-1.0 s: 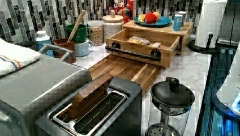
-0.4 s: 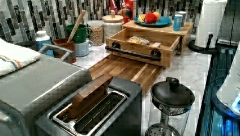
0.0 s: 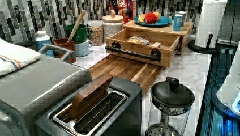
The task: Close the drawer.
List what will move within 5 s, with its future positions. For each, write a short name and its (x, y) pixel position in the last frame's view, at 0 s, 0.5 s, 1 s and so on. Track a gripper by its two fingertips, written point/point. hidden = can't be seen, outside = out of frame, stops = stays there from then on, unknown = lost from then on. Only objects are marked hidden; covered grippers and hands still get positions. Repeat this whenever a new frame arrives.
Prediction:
wooden drawer with black handle: (143, 46) (143, 46) (143, 46) (143, 46) (143, 46) (144, 45) (146, 43) (150, 40) (152, 39) (154, 37) (156, 36)
black robot gripper: (115, 11)/(117, 11) (108, 17)/(110, 17) (101, 27)/(105, 27) (120, 52)/(122, 51) (129, 64)/(131, 63) (133, 61)/(134, 60) (134, 57)/(136, 56) (136, 53)/(138, 52) (138, 50)/(140, 49) (140, 47)/(141, 46) (141, 45)/(143, 44)

